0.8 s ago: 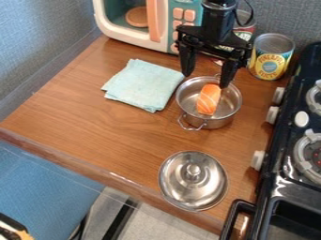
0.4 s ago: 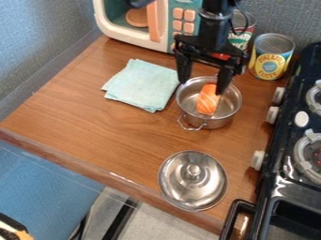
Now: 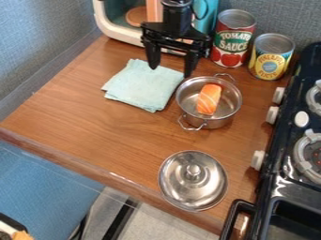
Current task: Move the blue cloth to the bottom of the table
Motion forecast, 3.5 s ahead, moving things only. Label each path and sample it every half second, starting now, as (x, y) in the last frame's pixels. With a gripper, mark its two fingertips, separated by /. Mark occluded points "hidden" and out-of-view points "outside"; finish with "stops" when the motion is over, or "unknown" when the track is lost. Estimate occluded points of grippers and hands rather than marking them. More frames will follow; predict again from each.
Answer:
light blue cloth: (143, 85) (143, 85) (143, 85) (142, 86) (123, 104) (103, 124) (95, 134) (93, 136)
black robot gripper: (153, 69)/(187, 78) (146, 76)/(177, 84) (143, 79)/(171, 86) (141, 81)/(168, 88) (122, 98)/(150, 106) (103, 117)/(132, 125) (95, 124)/(125, 132) (92, 112)/(124, 120)

